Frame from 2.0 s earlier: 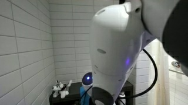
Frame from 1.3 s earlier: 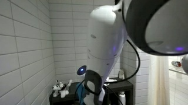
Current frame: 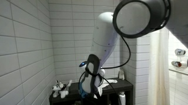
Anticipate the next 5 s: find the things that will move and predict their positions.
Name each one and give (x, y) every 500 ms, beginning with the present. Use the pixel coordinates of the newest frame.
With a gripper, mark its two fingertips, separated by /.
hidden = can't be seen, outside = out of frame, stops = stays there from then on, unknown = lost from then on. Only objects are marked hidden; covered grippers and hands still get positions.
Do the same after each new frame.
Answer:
black robot gripper: (99, 90)/(91, 93) (99, 90)/(91, 93) (102, 91)/(93, 90) (103, 91)/(94, 89) (104, 91)/(95, 89) (104, 91)/(95, 89) (103, 90)/(95, 88) (101, 89)/(96, 87) (100, 88)/(98, 87) stops

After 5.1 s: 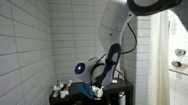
white towel: (102, 87) (101, 87) (101, 88) (101, 88) (101, 88) (101, 88) (101, 88) (100, 88) (100, 87) (99, 87) (97, 87)
black robot gripper: (99, 87)/(98, 87) (99, 88)/(98, 88) (99, 89)/(98, 88) (99, 89)/(98, 88) (99, 89)/(98, 88) (98, 89)/(97, 88) (97, 88)/(96, 88) (96, 87)/(95, 87) (94, 85)/(93, 85) (92, 79)/(91, 80) (90, 69)/(89, 70)

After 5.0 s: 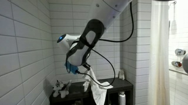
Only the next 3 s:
white towel: (97, 87) (96, 81) (96, 88) stops
black robot gripper: (90, 69)/(89, 70) (92, 55)/(91, 57) (91, 51)/(91, 54) (91, 54)/(89, 58) (91, 56)/(90, 60) stops

